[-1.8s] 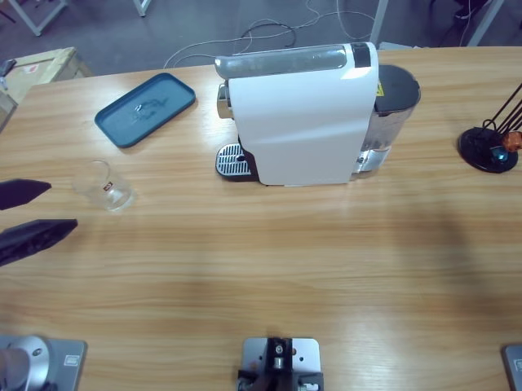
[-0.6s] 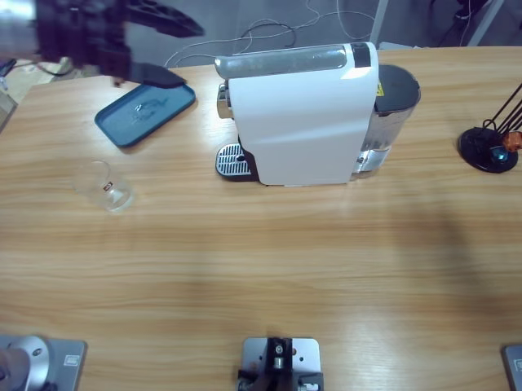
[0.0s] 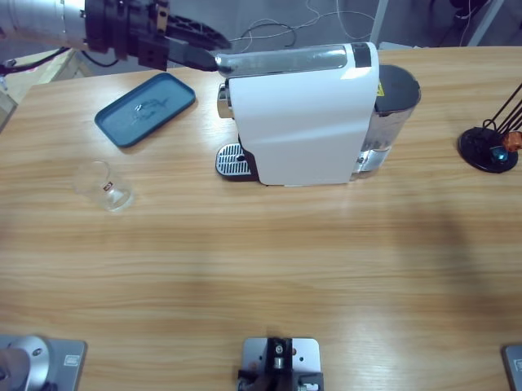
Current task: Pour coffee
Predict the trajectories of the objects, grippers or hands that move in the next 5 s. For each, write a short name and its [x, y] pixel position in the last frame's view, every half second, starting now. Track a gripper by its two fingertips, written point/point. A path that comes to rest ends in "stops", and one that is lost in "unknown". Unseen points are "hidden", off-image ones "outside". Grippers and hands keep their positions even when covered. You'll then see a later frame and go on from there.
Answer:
orange coffee capsule: [513, 142] [513, 142] [513, 142] [513, 142] [513, 142] [513, 142] [513, 142] [513, 142] hidden [277, 17] [241, 26]
silver coffee machine lever: [282, 60] [345, 18] [342, 20] stops
left gripper: [232, 46]/[223, 68] outside [100, 129]/[125, 146] [98, 136]/[133, 167] [109, 142]/[146, 179] [112, 143]/[149, 181] [112, 143]/[149, 180] [111, 143]/[148, 180] [103, 146]/[140, 183] [88, 164]/[123, 203] [84, 162]/[120, 201]
right gripper: outside outside outside [511, 133]/[503, 145] [510, 131]/[508, 146] [508, 131]/[507, 145] [505, 132]/[504, 144] [503, 133]/[501, 143] outside [281, 11]/[278, 33] [246, 22]/[243, 45]

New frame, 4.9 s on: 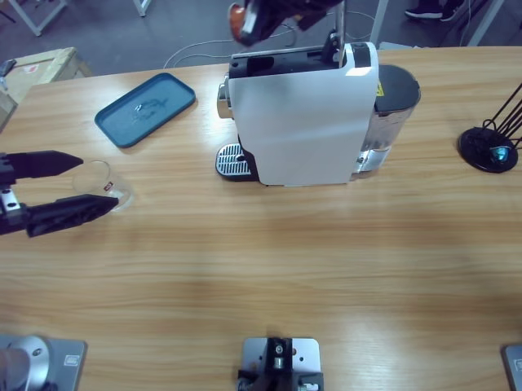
orange coffee capsule: [241, 21] [242, 44] [248, 50] [254, 53] [259, 55] hidden hidden hidden hidden hidden hidden
silver coffee machine lever: [341, 20] [341, 20] [341, 20] [341, 20] [341, 20] [341, 20] [341, 20] [314, 24] [284, 40] [278, 53] [281, 61]
left gripper: [83, 161]/[119, 200] [87, 163]/[122, 202] [86, 162]/[123, 201] [85, 162]/[122, 199] [82, 160]/[120, 197] [75, 156]/[115, 190] [73, 154]/[112, 189] [73, 156]/[112, 190] [74, 163]/[113, 197] [75, 169]/[113, 202] [77, 171]/[115, 204]
right gripper: [245, 18]/[243, 41] [247, 39]/[244, 62] [251, 45]/[247, 68] [255, 48]/[251, 70] [255, 42]/[251, 63] [237, 2]/[235, 23] outside [276, 0]/[274, 7] [248, 21]/[247, 31] [231, 41]/[230, 54] [235, 53]/[233, 66]

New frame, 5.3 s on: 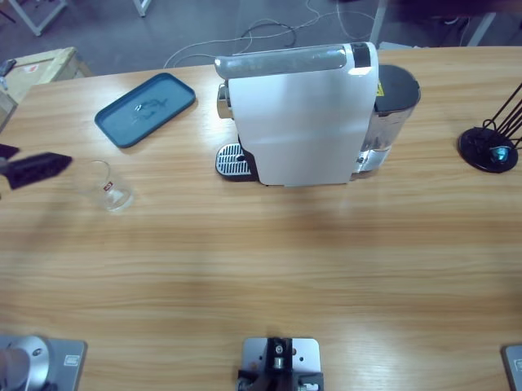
clear glass cup: [104, 187] [104, 187] [106, 186] [117, 184] [141, 179] [183, 135] [202, 140] [221, 145] stops
left gripper: [20, 150]/[73, 159] [72, 180]/[106, 180] [95, 178]/[130, 180] [112, 172]/[142, 177] [136, 162]/[168, 182] [181, 112]/[206, 151] [201, 116]/[224, 156] [222, 119]/[243, 160] [186, 112]/[205, 159] [128, 141]/[154, 174] [116, 147]/[147, 180]
right gripper: [391, 0]/[388, 11] [520, 142]/[490, 181] [520, 145]/[491, 185] [520, 144]/[491, 184] [520, 143]/[494, 182] [520, 144]/[498, 183] [520, 144]/[498, 183] [520, 144]/[498, 183] [520, 144]/[498, 183] outside [377, 4]/[376, 11]

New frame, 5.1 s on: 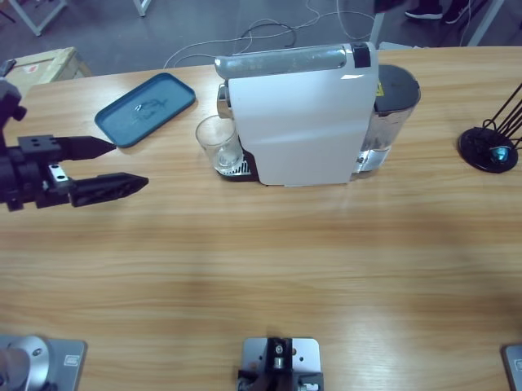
left gripper: [117, 147]/[148, 180] [121, 145]/[153, 177] [126, 143]/[158, 175] [130, 141]/[162, 173] stops
right gripper: [377, 4]/[376, 11] [371, 11]/[370, 19] [366, 18]/[365, 26] [360, 20]/[359, 28] [358, 7]/[357, 14] [370, 12]/[369, 20] [361, 32]/[360, 40] outside outside [360, 34]/[359, 42] [356, 62]/[355, 71]

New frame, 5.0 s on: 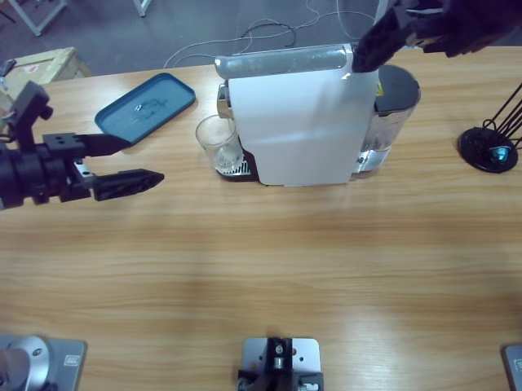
left gripper: [132, 143]/[165, 176] [133, 146]/[166, 179] [134, 145]/[167, 179] [136, 146]/[168, 180] [137, 147]/[169, 182] [139, 148]/[170, 184] [141, 143]/[172, 182] [143, 136]/[173, 179] [192, 110]/[215, 150] [211, 114]/[232, 152] [216, 117]/[236, 151]
right gripper: [356, 62]/[355, 71] [353, 59]/[352, 68] [399, 105]/[396, 113] [444, 137]/[429, 153] [464, 139]/[434, 169] [484, 141]/[438, 186] [485, 140]/[435, 188] [482, 139]/[431, 187] [483, 165]/[433, 211] [482, 169]/[434, 213] [482, 169]/[434, 213]

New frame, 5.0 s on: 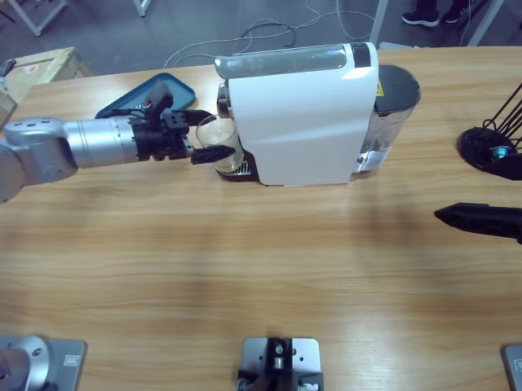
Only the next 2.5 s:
clear glass cup: [220, 143] [219, 142] [162, 106] [130, 92] [133, 96] [133, 96]
left gripper: [216, 117]/[236, 151] [219, 116]/[237, 144] [155, 86]/[179, 102] [118, 77]/[145, 80] [120, 79]/[147, 86] [108, 81]/[140, 90]
right gripper: [482, 169]/[434, 213] [482, 169]/[434, 213] [481, 170]/[434, 214] [478, 173]/[431, 216] [470, 173]/[422, 214] [473, 173]/[425, 215]

